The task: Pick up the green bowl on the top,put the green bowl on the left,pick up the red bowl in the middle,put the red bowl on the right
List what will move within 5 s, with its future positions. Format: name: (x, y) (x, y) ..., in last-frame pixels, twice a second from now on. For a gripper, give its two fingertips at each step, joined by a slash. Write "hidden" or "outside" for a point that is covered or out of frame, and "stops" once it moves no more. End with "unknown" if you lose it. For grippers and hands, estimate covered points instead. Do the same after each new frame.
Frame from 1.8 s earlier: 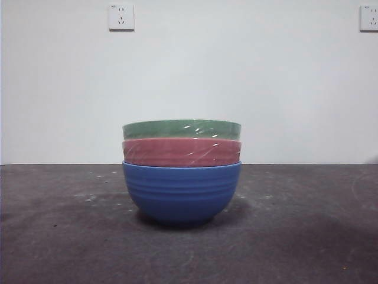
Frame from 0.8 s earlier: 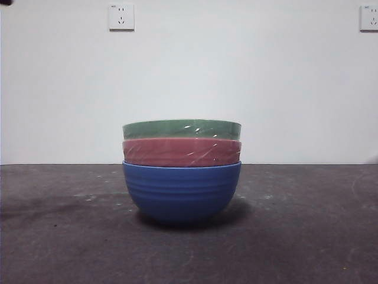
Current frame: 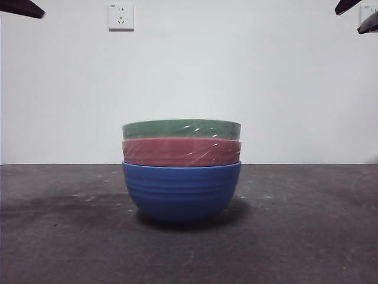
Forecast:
green bowl: (182, 151) (182, 151) (182, 151) (174, 151) (171, 147) (147, 60) (81, 127) (43, 175) (47, 188) stops
red bowl: (182, 170) (182, 170) (182, 170) (175, 169) (172, 168) (177, 170) stops
blue bowl: (182, 192) (182, 192) (182, 192) (176, 190) (173, 190) (177, 191) stops
left gripper: (58, 0)/(43, 15) (126, 2)/(108, 34) (183, 79)/(167, 97) (185, 110)/(174, 115) (188, 128)/(180, 125) (166, 34)/(158, 32) (100, 108)/(93, 105) (63, 167)/(57, 162) (64, 127)/(49, 124) outside outside
right gripper: (337, 13)/(358, 32) (337, 13)/(358, 31) (337, 13)/(358, 31) (338, 14)/(359, 32) (338, 14)/(359, 33) (338, 14)/(359, 33) (339, 17)/(360, 36) (339, 19)/(360, 37) (321, 16)/(341, 36) (237, 30)/(256, 50) (159, 104)/(180, 115)

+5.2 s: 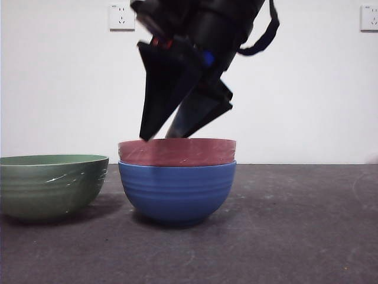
red bowl: (177, 170) (189, 171) (196, 123) (339, 61) (326, 170) (313, 189) stops
blue bowl: (177, 191) (188, 192) stops
right gripper: (144, 139)/(167, 144) (153, 147)/(158, 146) (161, 96)/(167, 93) (304, 40)/(310, 37) (287, 148)/(292, 145) (270, 137)/(279, 135) (285, 6)/(301, 10) (351, 3)/(361, 4) (371, 13)/(376, 21) (374, 15)/(377, 24) (374, 17)/(377, 25)

